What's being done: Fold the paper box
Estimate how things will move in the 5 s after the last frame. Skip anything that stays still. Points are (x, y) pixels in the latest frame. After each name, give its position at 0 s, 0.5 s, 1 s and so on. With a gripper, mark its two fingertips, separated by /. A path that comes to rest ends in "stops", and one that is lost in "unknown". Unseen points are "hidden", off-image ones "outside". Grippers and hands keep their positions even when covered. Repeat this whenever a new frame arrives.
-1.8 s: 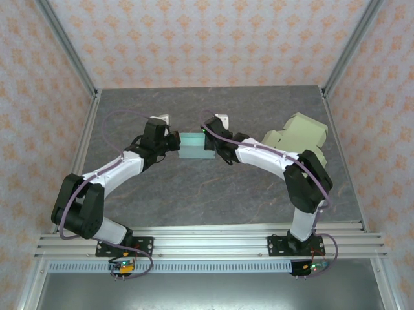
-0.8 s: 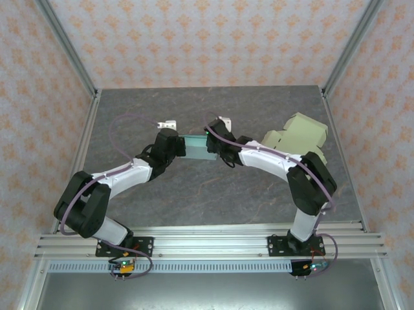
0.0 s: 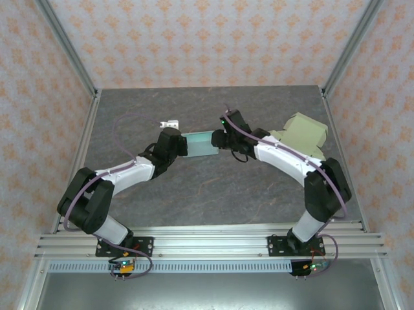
light blue paper box: (199, 144) (201, 143) (201, 143) (200, 140) (200, 139) (200, 138) (200, 136) (200, 136) (200, 136) (203, 136) (216, 127)
robot's left gripper: (181, 140)/(181, 140) (181, 139)/(181, 139) (182, 139)/(182, 139) (176, 142)/(186, 142) (162, 133)/(180, 128) (168, 141)/(182, 137) (168, 140)/(182, 136) (168, 139)/(182, 135) (171, 139)/(185, 136) (167, 141)/(184, 139) (148, 134)/(167, 129)
robot's right gripper: (215, 139)/(223, 140) (215, 138)/(223, 139) (214, 123)/(221, 141) (216, 131)/(217, 138) (216, 130)/(217, 137) (215, 128)/(217, 134) (218, 127)/(220, 135) (217, 122)/(220, 132) (203, 122)/(211, 142) (205, 129)/(209, 140) (217, 124)/(219, 134)

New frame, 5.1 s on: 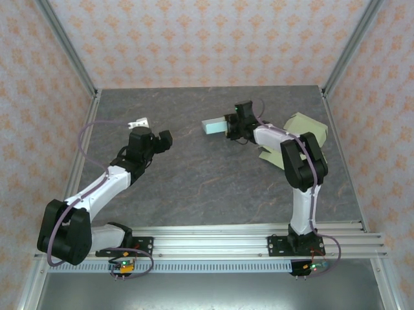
light blue paper box: (219, 125) (271, 99) stops
light green paper box blank: (296, 147) (296, 147) (296, 147) (296, 147) (294, 149) (292, 151) (276, 149) (251, 144) (228, 144) (212, 140) (204, 139)
robot's left gripper: (147, 138)/(166, 134) (143, 145)/(163, 139) (144, 147)/(163, 141) (151, 152)/(169, 147) (151, 153)/(169, 148) (151, 153)/(169, 148) (152, 150)/(170, 144) (159, 143)/(177, 139) (189, 133)/(200, 133) (201, 139)/(201, 139) (183, 127)/(184, 127)
robot's right gripper: (225, 120)/(226, 130) (274, 97)/(272, 109) (285, 100)/(287, 116) (269, 119)/(284, 127) (265, 135)/(278, 135) (264, 139)/(270, 140) (261, 143)/(261, 143) (240, 122)/(240, 122) (207, 120)/(207, 120) (197, 118)/(199, 119) (217, 94)/(230, 97)

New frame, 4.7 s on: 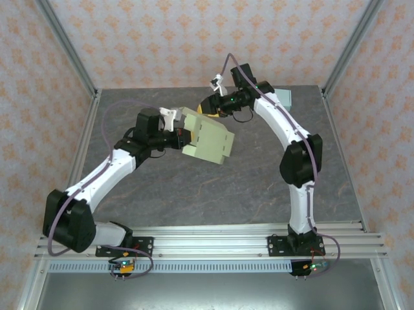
light green paper box blank: (207, 136) (201, 141) (197, 145) (197, 144) (198, 143) (204, 139) (209, 136) (213, 136) (216, 136) (206, 144) (198, 160)
robot's left gripper: (193, 135)/(193, 135) (192, 138)/(194, 139) (206, 141)/(216, 143) (158, 172)/(168, 167) (165, 170)/(175, 164) (173, 156)/(181, 150) (171, 141)/(179, 136) (173, 149)/(180, 145) (184, 140)/(184, 140) (181, 127)/(181, 127) (184, 132)/(184, 132)
robot's right gripper: (198, 113)/(204, 114) (232, 94)/(255, 100) (248, 120)/(267, 129) (214, 148)/(230, 152) (214, 151)/(227, 154) (196, 165)/(203, 168) (198, 145)/(211, 144) (218, 137)/(230, 135) (215, 148)/(227, 148) (217, 114)/(234, 109) (211, 138)/(221, 127)

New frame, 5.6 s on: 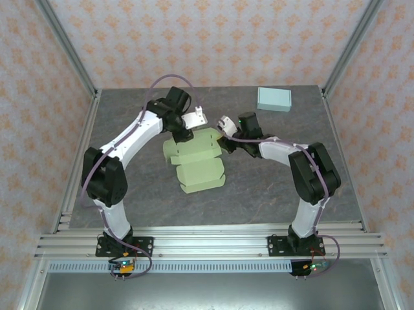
light green paper box blank: (196, 160) (203, 156) (204, 155) (206, 152) (209, 149) (211, 148) (214, 148) (217, 153) (219, 150) (219, 147) (220, 146)
robot's left gripper: (187, 130)/(189, 136) (166, 135)/(180, 144) (172, 135)/(182, 139) (173, 138)/(183, 142) (182, 142)/(183, 142) (182, 140)/(182, 140) (181, 139)/(181, 139) (179, 140)/(182, 141) (169, 148)/(178, 149) (178, 142)/(186, 144) (191, 148)/(198, 152)
robot's right gripper: (218, 140)/(219, 138) (225, 138)/(226, 136) (226, 137)/(228, 135) (228, 136)/(230, 134) (229, 137)/(237, 131) (246, 111)/(256, 121) (207, 117)/(208, 130) (208, 126)/(208, 127) (209, 123)/(209, 123) (203, 128)/(203, 128) (206, 131)/(206, 131)

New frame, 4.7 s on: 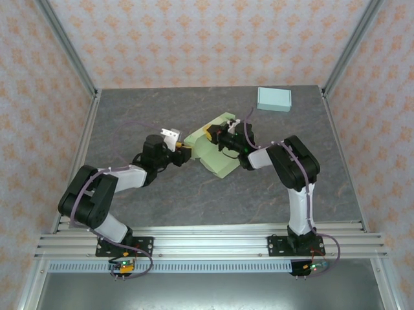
light green paper box blank: (219, 145) (221, 146) (223, 148) (223, 149) (224, 150) (224, 149) (223, 150) (219, 156) (215, 161) (214, 163) (211, 164)
robot's left gripper: (184, 145)/(191, 149) (195, 150)/(201, 153) (197, 151)/(204, 155) (197, 150)/(204, 155) (201, 148)/(207, 152) (201, 146)/(207, 149) (202, 144)/(202, 145) (201, 145)/(201, 145) (196, 148)/(196, 148) (199, 147)/(200, 148) (199, 146)/(202, 148)
robot's right gripper: (204, 129)/(204, 129) (206, 130)/(206, 130) (208, 133)/(208, 133) (208, 134)/(208, 134) (211, 134)/(211, 134) (213, 133)/(213, 133) (211, 134)/(211, 138) (226, 127)/(228, 133) (219, 117)/(228, 119) (211, 141)/(218, 141) (209, 144)/(214, 145)

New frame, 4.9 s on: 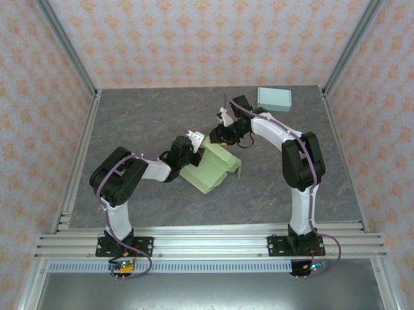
light green paper box blank: (211, 164) (209, 163) (209, 164) (202, 162) (200, 158) (202, 155) (208, 153) (213, 153) (208, 154) (205, 156) (206, 158)
robot's left gripper: (199, 146)/(202, 148) (202, 146)/(202, 146) (198, 149)/(198, 149) (186, 149)/(186, 149) (190, 147)/(190, 147) (189, 147)/(189, 147) (191, 149)/(191, 149) (194, 148)/(194, 148) (188, 148)/(188, 148) (188, 144)/(188, 144) (193, 145)/(193, 145)
robot's right gripper: (210, 143)/(215, 144) (209, 143)/(215, 145) (219, 142)/(227, 144) (241, 150)/(249, 144) (223, 150)/(227, 146) (218, 145)/(224, 140) (221, 133)/(225, 132) (228, 129)/(229, 128) (221, 130)/(232, 124) (226, 143)/(233, 128) (217, 149)/(220, 142)

